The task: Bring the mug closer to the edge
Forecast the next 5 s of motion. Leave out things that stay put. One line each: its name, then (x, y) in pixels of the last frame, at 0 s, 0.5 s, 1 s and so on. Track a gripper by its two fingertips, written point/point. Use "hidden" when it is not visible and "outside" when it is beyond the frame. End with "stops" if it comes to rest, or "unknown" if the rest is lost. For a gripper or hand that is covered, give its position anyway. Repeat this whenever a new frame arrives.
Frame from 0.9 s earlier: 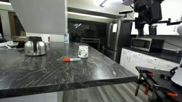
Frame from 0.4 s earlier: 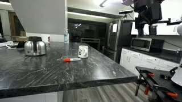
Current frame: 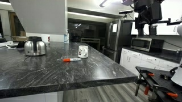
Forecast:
gripper: (141, 37)/(152, 35) (135, 37)/(144, 35) (111, 32)/(111, 29) (95, 28)/(90, 25) (90, 35)/(84, 35) (90, 42)/(84, 42) (92, 43)/(86, 43) (92, 47)/(86, 47) (91, 47)/(86, 47) (92, 48)/(85, 48) (89, 50)/(85, 50)

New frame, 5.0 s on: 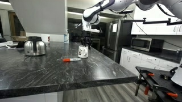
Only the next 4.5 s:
white cartoon mug: (83, 52) (83, 52) (87, 54) (97, 55) (104, 56) (105, 56) stops
gripper: (89, 50)/(85, 50) (87, 49)/(86, 49) (91, 50)/(90, 50) (100, 51)/(99, 51) (107, 52)/(107, 52) (111, 53)/(108, 54) (112, 49)/(106, 49) (113, 40)/(107, 39) (113, 34)/(108, 33) (112, 33)/(107, 32)

